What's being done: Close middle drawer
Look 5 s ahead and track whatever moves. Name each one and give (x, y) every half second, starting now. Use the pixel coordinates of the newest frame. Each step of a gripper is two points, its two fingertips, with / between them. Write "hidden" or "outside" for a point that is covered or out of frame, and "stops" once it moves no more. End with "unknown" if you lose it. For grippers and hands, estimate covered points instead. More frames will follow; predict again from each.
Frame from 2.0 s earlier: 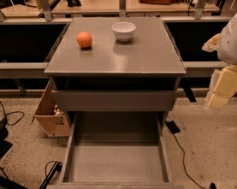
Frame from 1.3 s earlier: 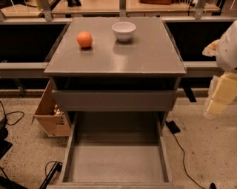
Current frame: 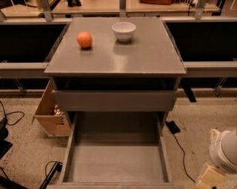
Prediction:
robot gripper: (213, 131)/(200, 188) (207, 136)/(197, 188) (199, 150)/(193, 188) (190, 170)/(187, 188) (181, 188)/(181, 188) (181, 188)/(181, 188) (181, 188)/(181, 188) (180, 188)/(180, 188) outside outside outside

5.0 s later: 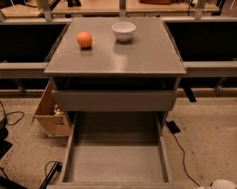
grey drawer: (116, 152) (116, 152) (116, 152) (116, 152) (116, 149) (116, 145) (116, 144) (116, 140) (116, 136) (116, 131) (116, 128)
robot gripper: outside outside outside outside outside (149, 188)/(149, 188) (147, 188)/(147, 188) (147, 182)/(147, 185) (147, 177)/(147, 179) (147, 170)/(147, 173) (146, 162)/(146, 165)

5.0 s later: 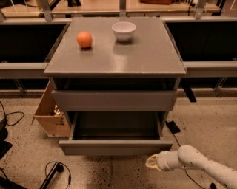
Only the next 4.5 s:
grey drawer: (116, 128) (116, 124) (116, 120) (117, 117) (117, 115) stops
robot gripper: (146, 162)/(146, 165) (146, 154)/(146, 156) (145, 148)/(145, 150) (145, 141)/(145, 144) (144, 135)/(144, 137) (144, 135)/(144, 137) (145, 131)/(143, 147) (154, 142)/(153, 152) (166, 151)/(164, 161) (173, 158)/(172, 166)

